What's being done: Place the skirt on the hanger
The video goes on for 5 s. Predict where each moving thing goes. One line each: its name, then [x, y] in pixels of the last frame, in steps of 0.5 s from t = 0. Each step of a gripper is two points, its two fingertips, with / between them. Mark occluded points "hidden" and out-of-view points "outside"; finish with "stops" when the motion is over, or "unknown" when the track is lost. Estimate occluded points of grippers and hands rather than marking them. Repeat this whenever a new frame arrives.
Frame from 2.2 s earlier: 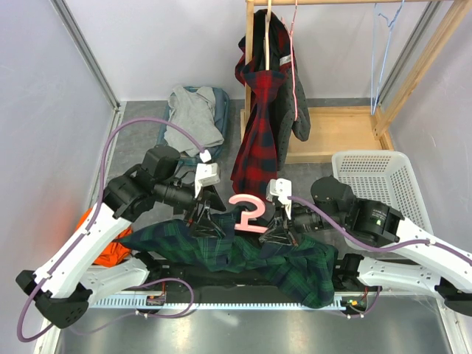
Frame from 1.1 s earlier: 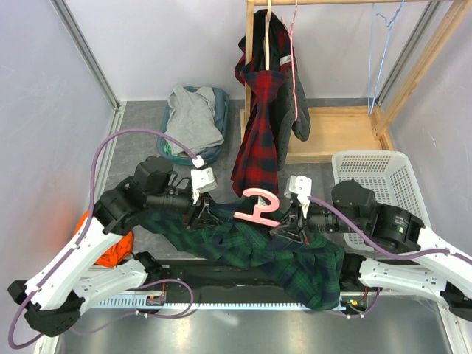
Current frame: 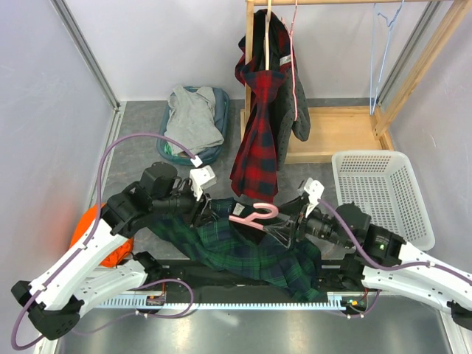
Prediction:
green plaid skirt: [243, 243] [243, 243] [245, 243] [246, 243] [248, 237] [248, 230] [245, 233] [244, 238] [241, 243] [239, 247] [236, 246]
pink plastic hanger: [247, 223] [247, 221] [247, 219] [248, 218] [252, 213] [251, 203] [240, 201] [240, 210] [240, 214] stops
robot's left gripper: [213, 208]/[218, 217] [213, 207]/[219, 217] [208, 207]/[214, 216] [207, 197]/[216, 211] [192, 182]/[209, 200] [177, 167]/[198, 192] [216, 175]/[223, 202] [228, 201]/[229, 217] [232, 219]/[232, 219] [226, 223]/[226, 223] [223, 218]/[224, 222]
robot's right gripper: [263, 228]/[274, 210] [250, 227]/[257, 216] [244, 224]/[244, 224] [254, 220]/[254, 220] [259, 214]/[259, 214] [255, 206]/[256, 206] [245, 203]/[245, 203] [246, 213]/[246, 213] [248, 217]/[248, 217] [252, 234]/[255, 212] [253, 227]/[253, 226]

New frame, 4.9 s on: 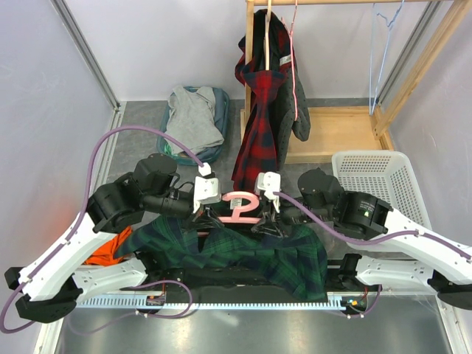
green plaid skirt: [237, 248] [245, 240] [264, 231] [271, 228] [281, 225] [295, 213] [312, 194] [317, 212] [310, 238] [311, 240] [311, 242]
pink plastic hanger: [237, 220] [254, 209] [283, 204] [294, 201] [310, 194] [328, 178] [347, 156] [354, 154] [336, 178] [329, 195] [321, 200]
red plaid garment: [259, 111] [261, 108] [266, 102] [269, 94] [263, 86] [261, 84] [263, 85] [267, 91] [271, 100] [270, 99] [268, 98]
dark grey dotted garment: [290, 103] [291, 103] [294, 101] [298, 100] [299, 101] [303, 99] [307, 95] [307, 96] [303, 100] stops
pink wire hanger: [293, 63] [293, 63] [294, 62] [296, 61] [297, 60] [299, 58] [301, 57] [300, 58] [298, 60] stops
robot's left gripper: [224, 224]/[224, 224] [207, 170]/[223, 196] [225, 147]/[245, 172] [295, 143]/[310, 161] [280, 132]/[300, 144] [254, 127]/[278, 135] [250, 127]/[274, 134] [253, 128]/[277, 136] [271, 144]/[291, 156] [275, 193]/[292, 205] [276, 197]/[293, 211]
robot's right gripper: [252, 228]/[253, 224] [270, 225]/[270, 225] [295, 224]/[295, 224] [301, 225]/[301, 225] [312, 223]/[312, 223] [335, 205]/[335, 205] [338, 184]/[338, 184] [362, 168]/[363, 168] [334, 202]/[334, 202] [326, 219]/[327, 219] [320, 223]/[320, 223]

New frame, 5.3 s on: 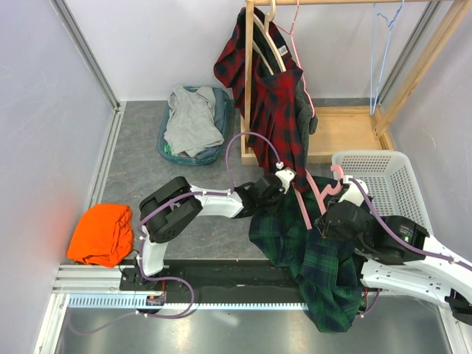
green plaid skirt: [311, 243] [290, 245] [262, 247] [253, 249] stops
pink plastic hanger: [316, 203] [307, 204] [299, 207] [294, 208] [290, 208] stops
robot's left gripper: [282, 204]/[282, 204] [233, 219]/[233, 219] [192, 218]/[192, 218] [178, 200]/[197, 195] [236, 191]/[254, 197] [254, 198]/[268, 205] [253, 200]/[256, 202] [246, 198]/[246, 198] [247, 183]/[260, 189] [252, 194]/[265, 201] [252, 202]/[252, 202]
robot's right gripper: [318, 223]/[318, 223] [302, 225]/[302, 225] [297, 226]/[297, 226] [297, 228]/[298, 228] [290, 227]/[290, 227] stops

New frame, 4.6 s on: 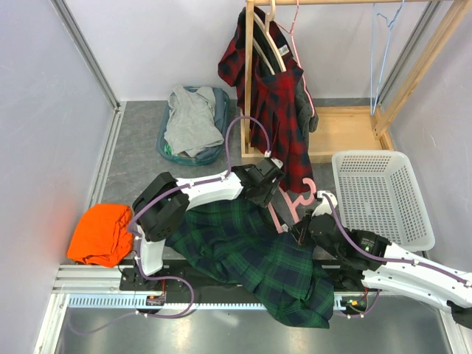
green plaid skirt: [249, 249] [250, 250] [247, 249] [245, 246] [242, 242] [242, 237] [246, 226] [247, 218] [247, 199] [252, 193] [262, 198]
pink plastic hanger: [289, 209] [288, 209] [284, 204] [276, 206] [269, 207] [251, 205] [248, 188] [244, 178] [245, 163] [249, 158] [259, 159]
robot's left gripper: [253, 196]/[265, 203] [250, 201]/[250, 201] [237, 181]/[237, 181] [234, 169]/[234, 169] [233, 158]/[233, 158] [228, 162]/[228, 162] [218, 163]/[218, 163] [201, 157]/[201, 157] [187, 159]/[205, 167] [175, 140]/[200, 152] [183, 122]/[211, 132]
robot's right gripper: [291, 229]/[291, 229] [291, 229]/[292, 229] [291, 224]/[291, 224] [280, 228]/[280, 228] [274, 230]/[274, 230] [260, 225]/[261, 225] [260, 203]/[260, 203] [256, 198]/[256, 198] [257, 177]/[257, 177] [262, 178]/[262, 178] [271, 176]/[271, 176]

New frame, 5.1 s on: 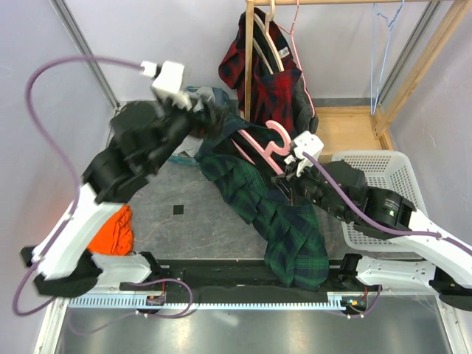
green plaid skirt: [265, 198] [270, 215] [270, 218] [271, 221] [273, 222] [274, 222] [272, 220] [267, 217] [258, 226] [252, 233] [252, 233]
pink plastic hanger: [262, 158] [266, 177] [266, 179] [267, 182] [269, 184] [269, 183] [268, 180] [257, 176] [250, 188] [245, 197] [244, 198]
red plaid garment: [266, 99] [267, 100] [267, 100] [273, 94] [274, 90] [271, 89] [266, 93] [263, 102] stops
dark grey dotted garment: [300, 100] [299, 102] [299, 102] [308, 97] [310, 93] [308, 93] [305, 99] [293, 102] stops
robot's left gripper: [199, 100]/[229, 108] [260, 49]/[261, 49] [271, 34]/[271, 34] [294, 34]/[294, 34] [318, 46]/[318, 46] [309, 45]/[329, 61] [270, 59]/[295, 71] [229, 100]/[251, 125] [243, 176]/[244, 200] [243, 191]/[242, 202] [243, 199]/[243, 199]
robot's right gripper: [274, 177]/[274, 177] [278, 197]/[278, 197] [276, 200]/[276, 200] [277, 204]/[277, 203] [279, 205]/[279, 205] [279, 205]/[279, 205] [279, 201]/[279, 201] [269, 195]/[270, 195] [263, 208]/[263, 208] [263, 214]/[263, 214] [265, 212]/[266, 211]

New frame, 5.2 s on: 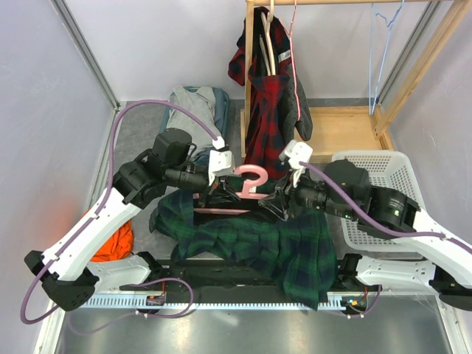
green plaid skirt: [252, 233] [244, 227] [240, 229] [240, 229] [240, 229] [240, 229] [240, 229] [239, 228] [239, 225] [238, 218] [237, 211]
pink plastic hanger: [244, 198] [237, 192] [232, 198] [232, 199] [232, 199] [230, 200] [230, 199] [232, 198] [235, 193] [236, 187] [236, 181]
red plaid garment: [263, 103] [263, 103] [263, 103] [262, 103] [261, 103] [264, 103] [274, 99] [314, 97] [333, 102] [333, 99] [333, 91]
dark grey dotted garment: [293, 102] [293, 102] [293, 102] [292, 102] [289, 102] [292, 102] [306, 99] [342, 99] [357, 104] [357, 101] [358, 94]
wooden hanger: [268, 40] [268, 40] [268, 40] [268, 40] [266, 40] [270, 38] [291, 36] [339, 34] [363, 34] stops
pink wire hanger: [294, 63] [294, 63] [294, 63] [293, 63] [291, 63] [293, 63] [306, 61] [347, 59] [366, 59] [364, 58] [361, 56]
robot's left gripper: [240, 198]/[240, 198] [232, 193]/[232, 193] [227, 200]/[227, 200] [226, 202]/[226, 202] [226, 202]/[226, 202] [225, 203]/[225, 203] [225, 201]/[225, 201] [226, 200]/[226, 200] [230, 196]/[230, 196] [232, 189]/[232, 189] [229, 183]/[229, 183]
robot's right gripper: [260, 200]/[268, 187] [288, 148]/[305, 139] [252, 87]/[284, 83] [266, 70]/[296, 69] [262, 67]/[278, 67] [277, 66]/[277, 66] [295, 61]/[295, 61] [346, 60]/[346, 60] [354, 60]/[369, 63] [355, 59]/[386, 59] [289, 152]/[302, 135]

